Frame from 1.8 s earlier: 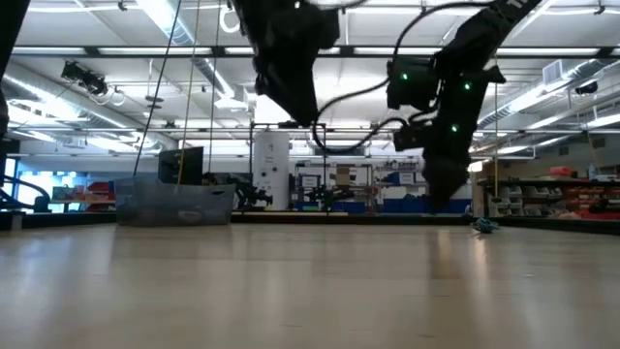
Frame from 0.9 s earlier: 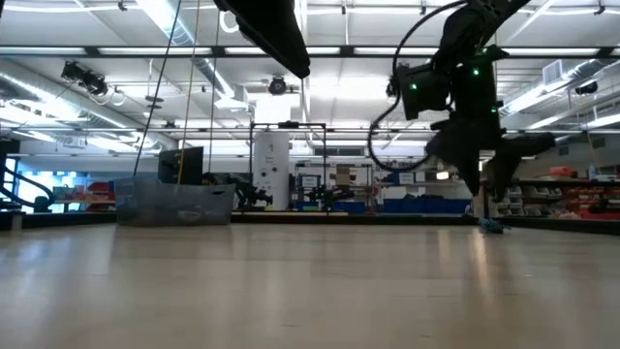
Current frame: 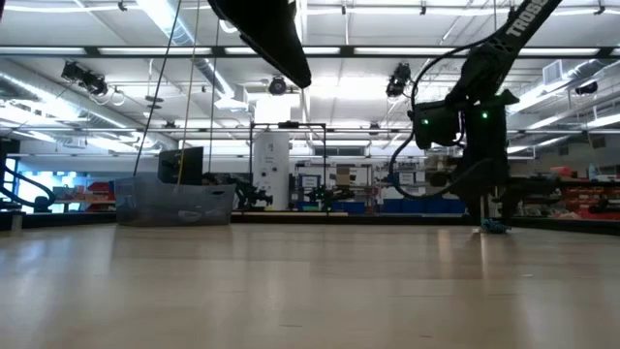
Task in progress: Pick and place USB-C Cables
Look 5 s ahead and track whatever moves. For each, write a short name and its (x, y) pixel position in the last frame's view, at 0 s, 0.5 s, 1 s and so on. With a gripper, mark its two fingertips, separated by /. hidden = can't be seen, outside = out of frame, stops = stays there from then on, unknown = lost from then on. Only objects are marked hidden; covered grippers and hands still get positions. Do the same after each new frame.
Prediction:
teal coiled USB-C cable: (493, 227) (483, 224) (416, 172) (381, 76) (389, 5) hidden hidden (410, 4) (388, 16) (331, 85) (272, 138)
robot's left gripper: (307, 83)/(307, 77) (307, 89)/(306, 84) (294, 94)/(294, 96) (277, 94)/(278, 103) (349, 15)/(363, 15) outside outside outside outside (327, 104)/(328, 105) (266, 149)/(267, 150)
robot's right gripper: (506, 228)/(480, 224) (486, 227)/(483, 226) (413, 181)/(412, 181) (371, 51)/(370, 51) outside outside outside outside outside outside (432, 10)/(423, 13)

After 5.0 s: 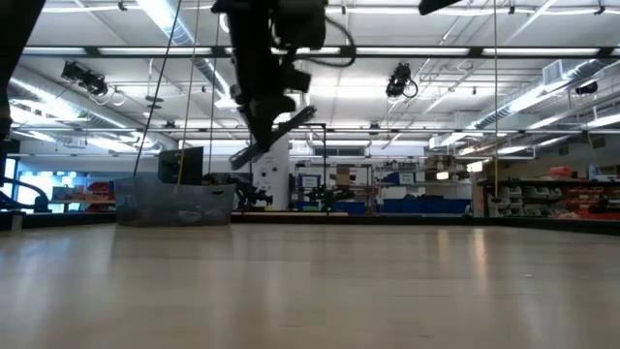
teal coiled USB-C cable: (272, 138) (210, 147) (199, 156) (186, 174) (191, 202) (191, 207) (191, 207) (191, 207) (191, 207) (191, 207) (196, 208)
robot's left gripper: (266, 149)/(267, 150) (206, 153)/(207, 154) (189, 162)/(190, 163) (169, 189)/(170, 190) (174, 191)/(178, 197) (212, 159)/(216, 163) (257, 117)/(259, 122) (210, 181)/(215, 183) (205, 192)/(213, 194) (209, 197)/(219, 200) (205, 218)/(210, 220)
robot's right gripper: (432, 10)/(423, 13) (415, 63)/(410, 63) (421, 88)/(417, 88) (422, 88)/(417, 88) (422, 88)/(416, 87) (420, 88)/(415, 87) (425, 99)/(421, 98) stops

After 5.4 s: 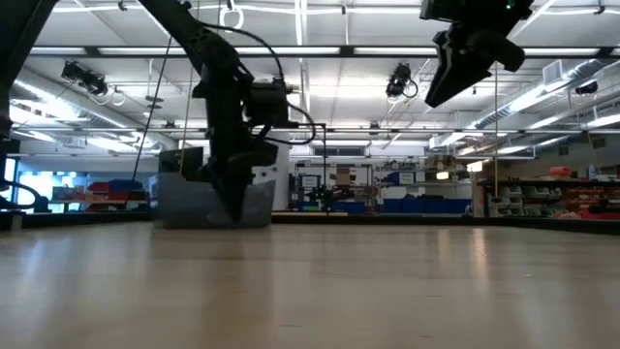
teal coiled USB-C cable: (218, 209) (266, 201) (297, 201) (324, 203) (335, 206) stops
translucent plastic bin: (211, 203) (263, 186) (299, 188) (332, 194) (345, 197) (344, 199) stops
robot's left gripper: (235, 219)/(236, 220) (296, 191)/(296, 191) (318, 192)/(318, 192) (370, 203)/(370, 203) (364, 214)/(364, 214) (361, 215)/(361, 215) (360, 214)/(362, 215) (364, 204)/(368, 205) (360, 189)/(363, 188) (369, 100)/(371, 97) (365, 83)/(366, 83)
robot's right gripper: (431, 105)/(428, 102) (462, 87)/(460, 85) (453, 66)/(453, 68) (447, 60)/(447, 63) (451, 61)/(450, 65) (452, 61)/(451, 64) (452, 61)/(451, 64) (454, 62)/(453, 65) (455, 62)/(454, 66) (461, 59)/(458, 64) (468, 57)/(467, 58)

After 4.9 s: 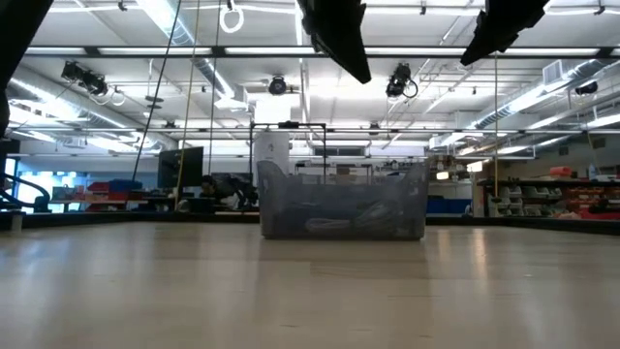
robot's left gripper: (366, 80)/(366, 80) (319, 74)/(319, 74) (230, 66)/(230, 65) (199, 83)/(199, 83) (171, 102)/(171, 101) (169, 93)/(169, 93) stops
robot's right gripper: (466, 60)/(464, 63) (482, 55)/(482, 55) (497, 11)/(497, 11) (502, 34)/(502, 34) (519, 39)/(519, 40) (512, 42)/(512, 42) (503, 75)/(502, 75) (502, 81)/(501, 82) stops

